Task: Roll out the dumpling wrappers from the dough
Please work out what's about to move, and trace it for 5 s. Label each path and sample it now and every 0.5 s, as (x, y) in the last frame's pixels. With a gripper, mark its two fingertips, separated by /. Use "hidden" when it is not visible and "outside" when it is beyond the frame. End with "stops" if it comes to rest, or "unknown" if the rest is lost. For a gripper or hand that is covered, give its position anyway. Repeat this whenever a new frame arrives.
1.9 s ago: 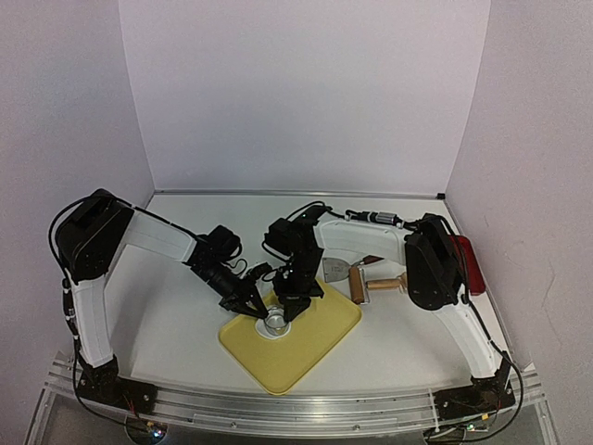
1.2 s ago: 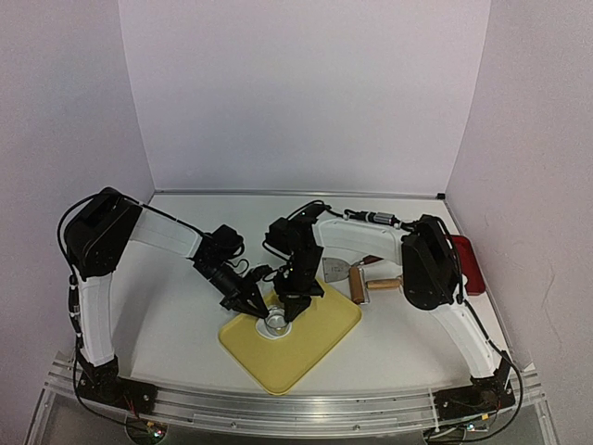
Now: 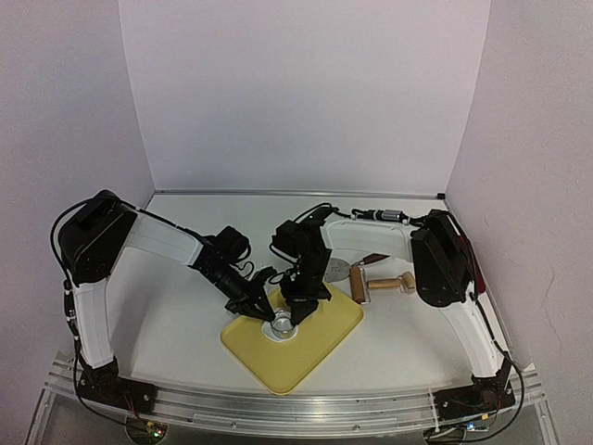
metal ring cutter: (284, 323) (287, 321) (287, 317) (287, 316) (287, 316) (288, 314) (290, 314) stops
white dough trimming: (279, 328) (283, 326) (283, 322) (284, 320) (284, 320) (284, 318) (287, 317) stops
round dough wrapper: (284, 326) (287, 324) (287, 321) (287, 319) (287, 319) (288, 317) (290, 317) stops
robot's left gripper: (272, 324)/(273, 323) (276, 317)/(278, 317) (268, 307)/(280, 308) (261, 296)/(283, 297) (247, 294)/(264, 293) (246, 299)/(262, 296) (258, 299)/(271, 295) (265, 310)/(274, 306) (273, 319)/(280, 315) (280, 316)/(281, 316) (273, 310)/(273, 310)
robot's right gripper: (296, 327)/(296, 327) (294, 326)/(300, 326) (294, 317)/(310, 315) (295, 310)/(314, 307) (289, 305)/(302, 301) (296, 310)/(301, 308) (301, 307)/(301, 306) (304, 309)/(305, 308) stops

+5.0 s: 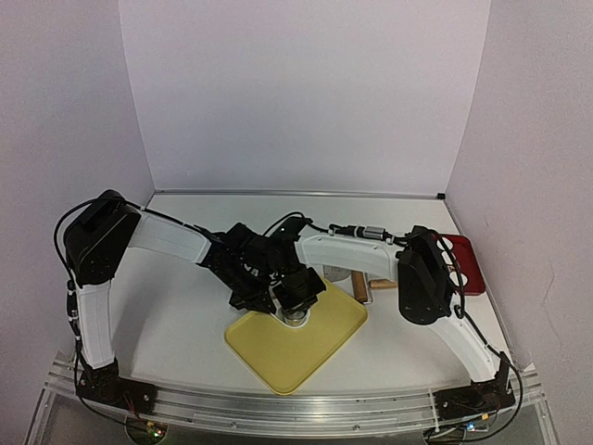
white dough trimming: (289, 314) (278, 310) (277, 302) (286, 293) (289, 293) (298, 297) (307, 306) (300, 311) (270, 330) (253, 323) (250, 313)
robot's left gripper: (274, 311)/(274, 311) (260, 313)/(260, 313) (263, 299)/(263, 299) (288, 280)/(288, 280) (292, 278)/(292, 278) (298, 275)/(298, 275) (304, 291)/(304, 291) (297, 299)/(297, 299) (262, 320)/(262, 320) (240, 316)/(240, 316) (231, 301)/(231, 301)
robot's right gripper: (306, 308)/(307, 307) (306, 308)/(307, 307) (304, 309)/(304, 308) (302, 308)/(302, 308) (299, 310)/(307, 305) (298, 309)/(320, 295) (315, 265)/(342, 258) (323, 266)/(350, 261) (329, 259)/(355, 255) (329, 258)/(356, 254) (332, 255)/(359, 251)

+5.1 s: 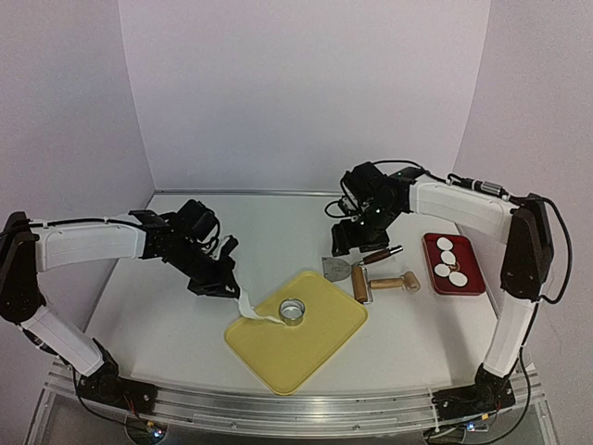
metal ring cutter: (291, 312) (291, 312) (291, 312) (291, 312) (291, 312) (291, 312) (292, 312) (293, 312) (299, 299) (302, 290) (303, 281)
white dough trimming: (252, 311) (271, 335) (271, 344) (267, 340) stops
round dough wrapper: (291, 315) (291, 315) (291, 315) (291, 315) (291, 315) (291, 315) (292, 315) (293, 314) (299, 302) (300, 298) (300, 297)
robot's left gripper: (240, 295)/(240, 295) (276, 327)/(282, 327) (259, 328)/(281, 331) (258, 283)/(282, 276) (258, 282)/(279, 272) (257, 287)/(279, 277) (257, 293)/(279, 283) (260, 298)/(282, 289) (278, 290)/(296, 283) (287, 286)/(302, 280) (287, 281)/(304, 272)
robot's right gripper: (334, 253)/(360, 250) (335, 257)/(361, 253) (337, 261)/(363, 255) (317, 280)/(336, 274) (300, 298)/(312, 293) (300, 301)/(309, 297) (298, 305)/(308, 300) (299, 307)/(301, 306) (310, 295)/(310, 295) (317, 285)/(318, 285) (313, 268)/(313, 268)

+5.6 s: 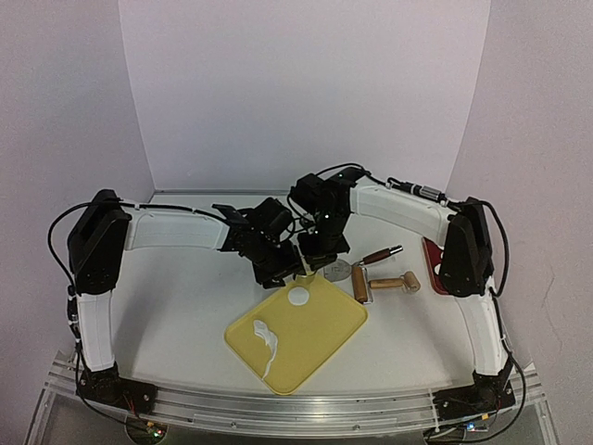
metal ring cutter: (305, 270) (349, 267) (396, 300) (392, 319) stops
metal spatula with wooden handle: (356, 263) (356, 263) (356, 263) (356, 263) (356, 263) (356, 263) (356, 263) (357, 261) (361, 246) (367, 244) (352, 295)
robot's left gripper: (284, 284)/(304, 273) (266, 248)/(294, 233) (236, 254)/(263, 239) (241, 257)/(268, 243) (238, 257)/(265, 243) (235, 255)/(261, 240) (232, 256)/(258, 241) (227, 262)/(254, 247) (232, 265)/(257, 256) (260, 282)/(279, 283) (266, 292)/(278, 295)
robot's right gripper: (315, 267)/(316, 267) (359, 265)/(360, 265) (405, 297)/(406, 297) (402, 313)/(410, 312) (388, 263)/(415, 265) (389, 245)/(409, 259) (377, 247)/(389, 259) (375, 252)/(380, 257) (380, 230)/(384, 234) (392, 231)/(396, 236) (376, 276)/(381, 280)

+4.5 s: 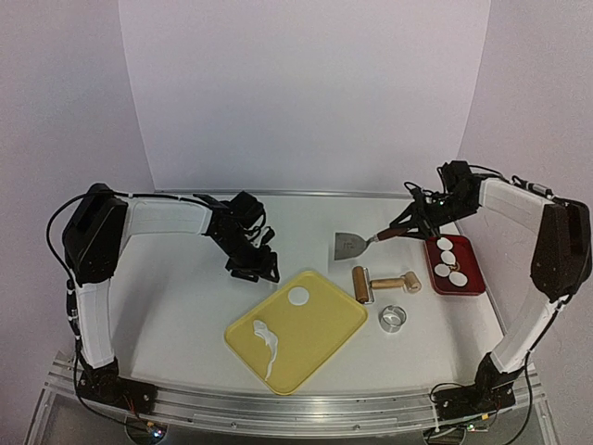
yellow tray: (296, 331) (295, 331) (294, 331) (296, 331) (297, 330) (298, 327) (300, 323) stops
white dough trimming: (267, 340) (267, 340) (266, 341) (270, 342) (272, 343) (277, 343) (284, 341) stops
round dough wrapper: (298, 296) (298, 296) (296, 296) (295, 296) (290, 295) (287, 294) (284, 293) (284, 294) (307, 279) (372, 250) (443, 220)
metal spatula with wooden handle: (368, 240) (352, 295) (350, 291) (342, 287) (329, 284) (320, 286) (314, 288) (313, 289) (338, 276) (402, 253) (470, 227)
wooden dough roller: (383, 284) (383, 284) (384, 284) (385, 283) (384, 281) (384, 278) (384, 273) stops
robot's left gripper: (258, 281)/(278, 281) (265, 292)/(278, 295) (271, 298)/(275, 299) (272, 299)/(272, 299) (272, 299)/(273, 299) (270, 300)/(271, 300) (269, 300)/(270, 300) (262, 300)/(269, 300) (242, 268)/(260, 265) (237, 261)/(258, 256) (241, 254)/(261, 248)
robot's right gripper: (392, 227)/(396, 232) (375, 276)/(381, 280) (366, 274)/(373, 278) (359, 273)/(365, 276) (344, 272)/(351, 276) (339, 276)/(346, 281) (335, 280)/(340, 285) (333, 282)/(338, 288) (358, 268)/(362, 274) (402, 227)/(405, 234) (484, 225)/(486, 232)

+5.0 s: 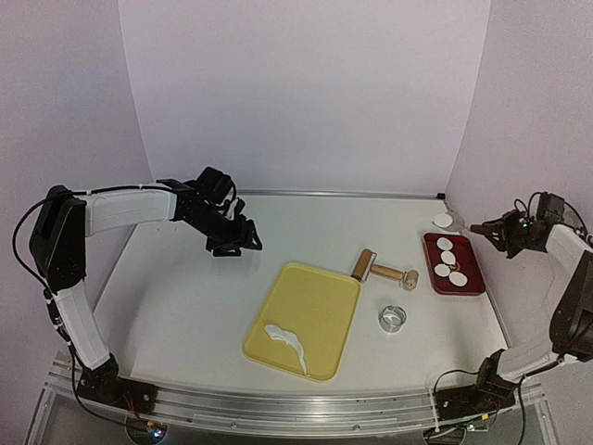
round dough wrapper: (443, 220) (449, 244) (450, 243) (445, 244) (448, 252) stops
metal spatula with wooden handle: (470, 227) (476, 244) (473, 238) (465, 230) (473, 226) (432, 228) (384, 231) (336, 234) (330, 235) stops
robot's left gripper: (241, 254)/(261, 248) (239, 255)/(260, 249) (234, 260)/(255, 255) (229, 260)/(251, 254) (227, 259)/(251, 253) (218, 251)/(245, 241) (210, 245)/(237, 233) (201, 247)/(229, 234) (193, 249)/(221, 235) (152, 239)/(181, 219) (103, 203)/(135, 181)
robot's right gripper: (484, 225)/(486, 232) (491, 240)/(495, 247) (484, 229)/(489, 234) (474, 217)/(481, 220) (478, 214)/(486, 215) (463, 177)/(470, 180) (373, 205)/(378, 210) (349, 225)/(353, 230) (344, 219)/(365, 234) (392, 185)/(424, 193) (442, 187)/(477, 194)

